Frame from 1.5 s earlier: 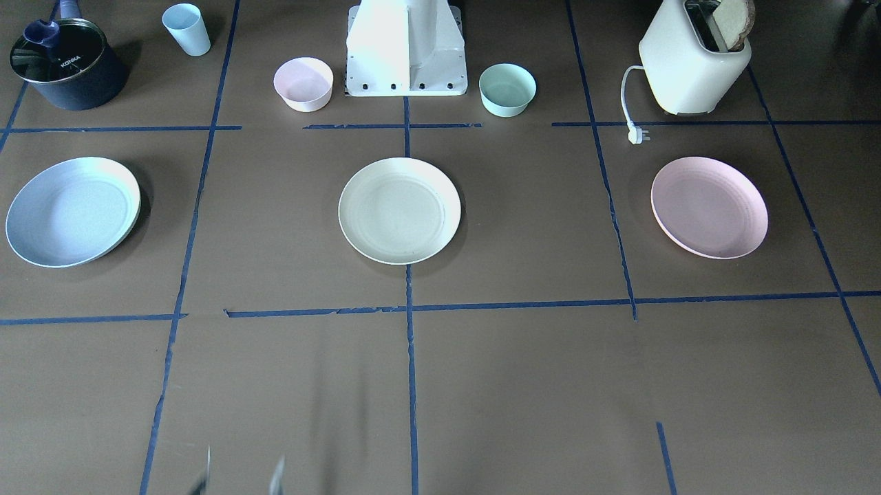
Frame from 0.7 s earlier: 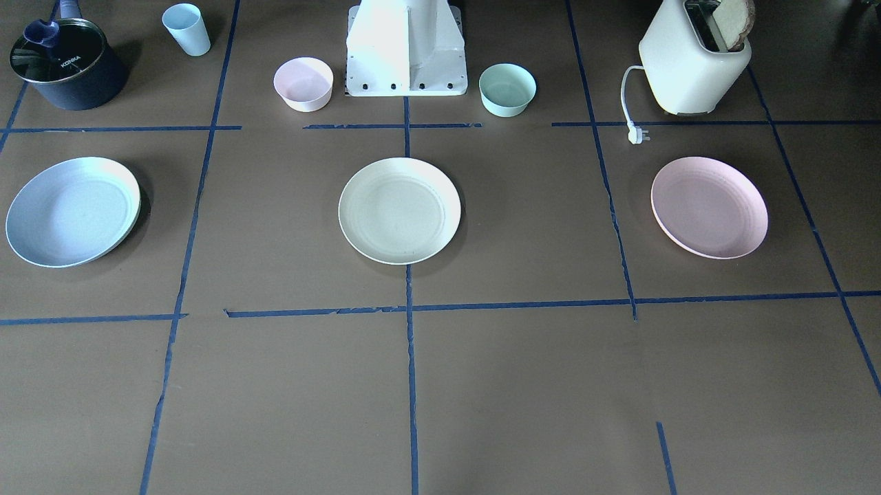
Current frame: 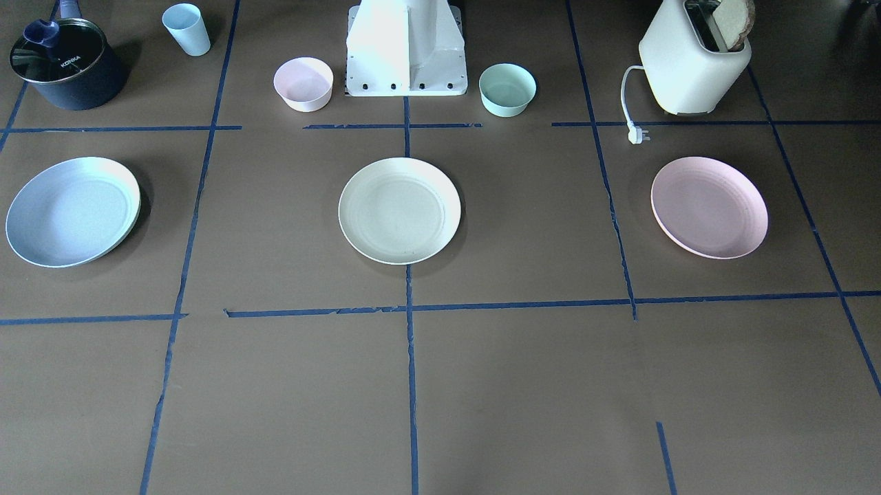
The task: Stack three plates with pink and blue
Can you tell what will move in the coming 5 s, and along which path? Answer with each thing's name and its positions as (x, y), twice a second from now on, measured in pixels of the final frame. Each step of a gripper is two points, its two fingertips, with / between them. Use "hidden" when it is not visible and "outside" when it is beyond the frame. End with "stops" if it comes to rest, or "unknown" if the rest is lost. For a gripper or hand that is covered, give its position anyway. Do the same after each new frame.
pink plate: (709, 208) (709, 208) (709, 208) (708, 208) (707, 208) (648, 207) (559, 200) (446, 186) (410, 188) (404, 197) (397, 206)
robot's left gripper: outside outside/(841, 155) (827, 191)/(784, 188) (791, 210)/(754, 208) (760, 215)/(752, 215) (701, 229)/(698, 228) (576, 197)/(574, 196) (485, 182)/(483, 181) (462, 198)/(460, 198) (454, 202)/(446, 200) (481, 211)/(440, 201)

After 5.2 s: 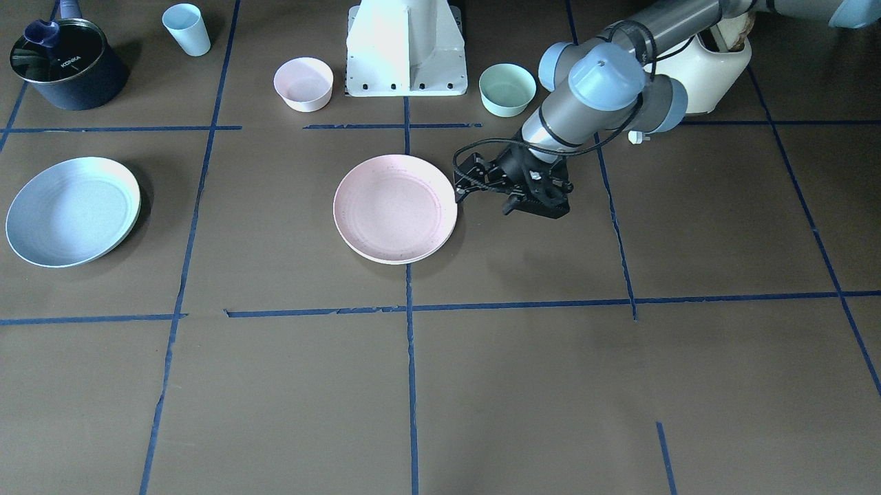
light blue plate: (73, 212) (73, 212) (75, 212) (129, 217) (182, 222) (258, 223) (343, 216) (394, 206) stops
robot's left gripper: (501, 211)/(457, 200) (525, 200)/(481, 189) (525, 198)/(482, 187) (524, 195)/(480, 183) (525, 184)/(482, 170) (533, 180)/(489, 164) (538, 181)/(493, 166) (540, 183)/(496, 168) (618, 193)/(574, 179) (774, 206)/(725, 190) outside/(840, 184)
robot's right gripper: outside (45, 206)/(2, 214) (57, 216)/(20, 221) (51, 221)/(41, 222) (158, 219)/(156, 219) (307, 207)/(306, 207) (344, 195)/(342, 195) (349, 183)/(331, 184) (223, 185)/(192, 183) (61, 219)/(24, 220) outside

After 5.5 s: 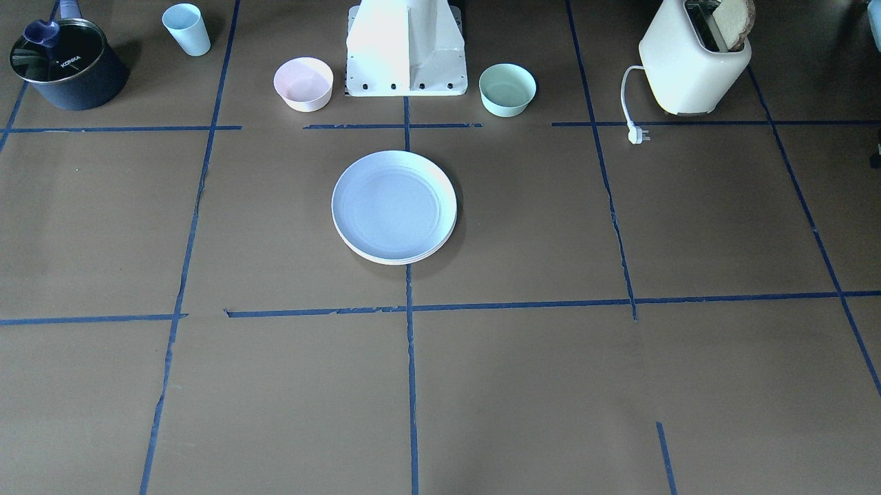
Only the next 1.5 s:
robot's left gripper: outside/(875, 164) outside stops

